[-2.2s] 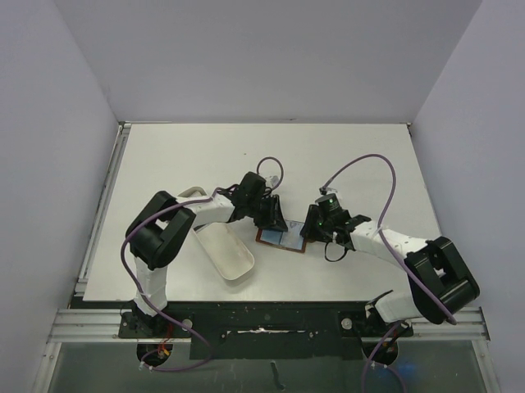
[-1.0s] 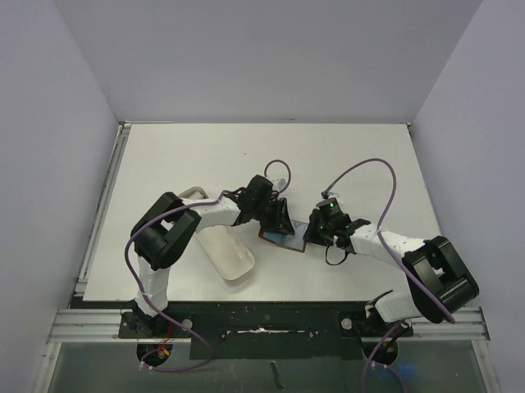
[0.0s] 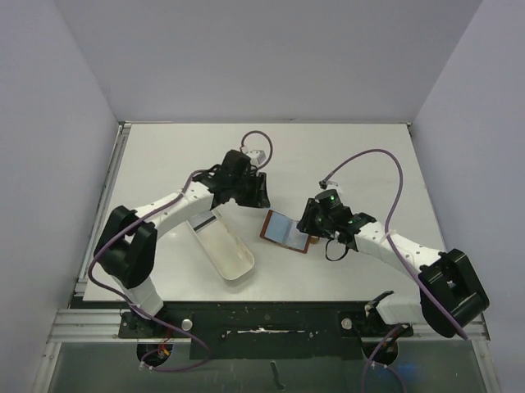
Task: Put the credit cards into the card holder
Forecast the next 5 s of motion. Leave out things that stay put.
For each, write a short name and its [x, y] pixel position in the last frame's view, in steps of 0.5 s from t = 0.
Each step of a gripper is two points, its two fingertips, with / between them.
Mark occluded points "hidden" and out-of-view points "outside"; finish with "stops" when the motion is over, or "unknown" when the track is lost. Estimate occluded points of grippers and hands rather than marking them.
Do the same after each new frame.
silver credit card: [201, 218] [201, 218] [201, 218] [201, 218] [201, 218] [200, 217] [198, 214] [212, 200] [247, 195] [271, 206] [274, 208]
robot's left gripper: [262, 204]/[269, 205] [213, 190]/[222, 193] [191, 200]/[199, 204] [188, 203]/[195, 207] [189, 202]/[192, 204] [192, 202]/[192, 202] [199, 207]/[199, 207] [210, 201]/[210, 201] [245, 197]/[245, 197] [266, 208]/[266, 208] [268, 210]/[268, 210]
robot's right gripper: [298, 226]/[304, 228] [296, 226]/[302, 227] [295, 226]/[301, 227] [295, 224]/[300, 225] [296, 223]/[301, 225] [297, 223]/[302, 224] [298, 220]/[303, 221] [296, 211]/[302, 212] [287, 202]/[293, 201] [278, 201]/[284, 200] [281, 202]/[282, 202]

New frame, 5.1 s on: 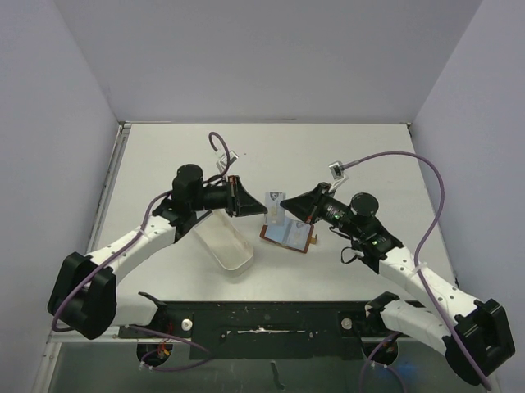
silver credit card: [275, 208] [280, 214] [285, 220] [291, 227] [293, 229] [293, 230] [294, 231] stops
robot's left gripper: [267, 209]/[267, 209] [255, 204]/[262, 204] [256, 209]/[264, 209] [261, 220]/[266, 220] [264, 225]/[265, 225] [266, 228]/[266, 228] stops
robot's right gripper: [282, 201]/[282, 201] [290, 205]/[290, 205] [294, 218]/[294, 218] [297, 219]/[297, 219] [297, 223]/[297, 223] [298, 224]/[298, 224] [299, 226]/[299, 226] [299, 225]/[299, 225] [298, 225]/[298, 225] [297, 228]/[297, 228] [298, 231]/[298, 231]

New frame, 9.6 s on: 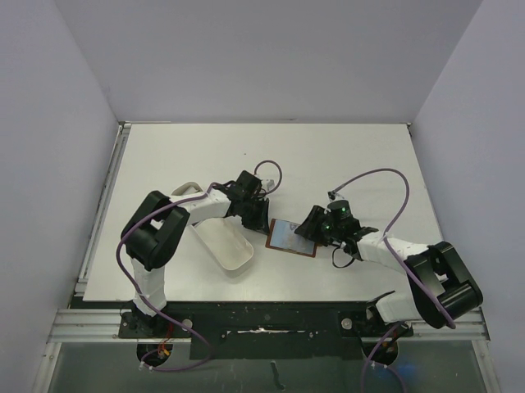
robot's left gripper: [269, 233]/[269, 233] [270, 234]/[270, 234] [271, 234]/[271, 234] [266, 227]/[269, 227] [274, 225]/[280, 225] [278, 228]/[283, 227] [278, 230]/[283, 229] [279, 231]/[283, 230] [283, 230]/[286, 230] [286, 229]/[288, 228] [289, 229]/[291, 229]
robot's right gripper: [296, 232]/[304, 236] [288, 228]/[296, 232] [284, 227]/[291, 231] [292, 230]/[295, 232] [294, 236]/[296, 237] stops

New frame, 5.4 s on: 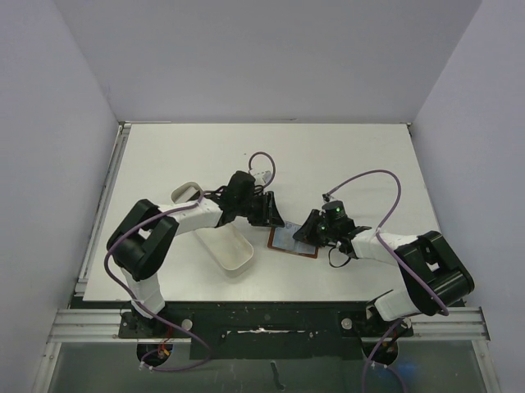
robot's right gripper: [294, 236]/[295, 237] [294, 236]/[295, 237] [294, 236]/[295, 237] [294, 235]/[299, 237] [302, 234]/[312, 238] [303, 236]/[314, 241] [304, 235]/[318, 242] [301, 234]/[314, 240] [296, 230]/[307, 235] [290, 228]/[301, 232] [285, 230]/[296, 233]

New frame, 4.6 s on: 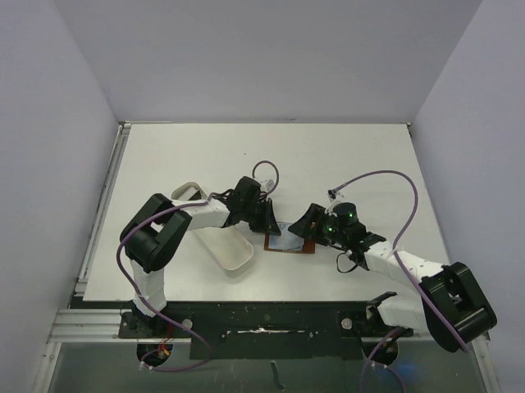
robot's left gripper: [280, 233]/[280, 233] [280, 233]/[280, 233] [278, 230]/[278, 230] [274, 220]/[276, 220] [275, 224]/[278, 223] [276, 225]/[280, 224] [277, 227]/[281, 226] [286, 230]/[290, 229] [291, 230]/[295, 229] [297, 232]/[301, 231] [301, 236]/[305, 234]
robot's right gripper: [289, 229]/[300, 233] [283, 228]/[294, 232] [280, 228]/[291, 231] [290, 232]/[301, 235] [305, 231]/[312, 234] [289, 228]/[294, 229] [295, 241]/[298, 241] [293, 238]/[296, 239] [297, 240]/[299, 241] [301, 238]/[304, 239] [308, 235]/[313, 237]

